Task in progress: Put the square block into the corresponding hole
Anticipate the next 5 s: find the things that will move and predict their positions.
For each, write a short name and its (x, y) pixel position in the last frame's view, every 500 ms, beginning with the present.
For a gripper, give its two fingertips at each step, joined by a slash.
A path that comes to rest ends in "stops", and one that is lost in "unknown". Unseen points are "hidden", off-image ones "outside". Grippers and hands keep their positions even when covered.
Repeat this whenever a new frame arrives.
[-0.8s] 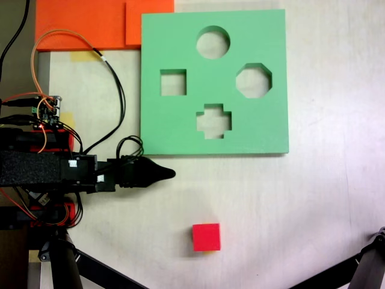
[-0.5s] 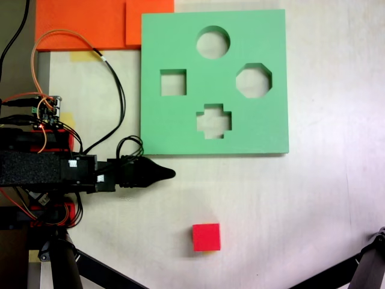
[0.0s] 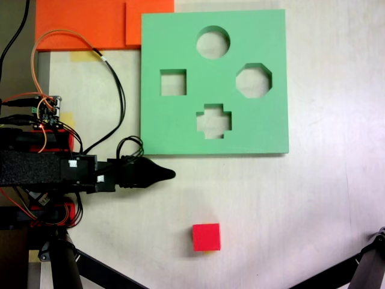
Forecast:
red square block: (206, 237) (206, 237) (206, 237) (206, 237) (206, 237) hidden (204, 224) (200, 218) (182, 131) (173, 76) (172, 72)
gripper: (176, 172)/(159, 171) (167, 214)/(160, 191) (183, 212)/(174, 181) (210, 250)/(195, 201) (211, 259)/(196, 211) (213, 260)/(199, 214) (203, 242)/(196, 217) (200, 232)/(193, 206) (178, 117)/(167, 93) (178, 92)/(166, 70) (180, 90)/(169, 68)

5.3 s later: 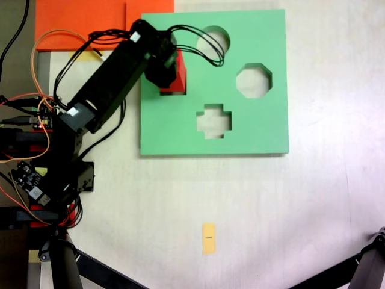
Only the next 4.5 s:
red square block: (171, 71) (170, 75) (170, 79) stops
gripper: (178, 88)/(167, 66) (178, 88)/(167, 67) (172, 95)/(161, 73) (178, 97)/(167, 76) (178, 91)/(167, 71) (189, 105)/(165, 66) (204, 73)/(152, 40) (204, 169)/(188, 152) (182, 180)/(167, 173) (176, 175)/(160, 172)

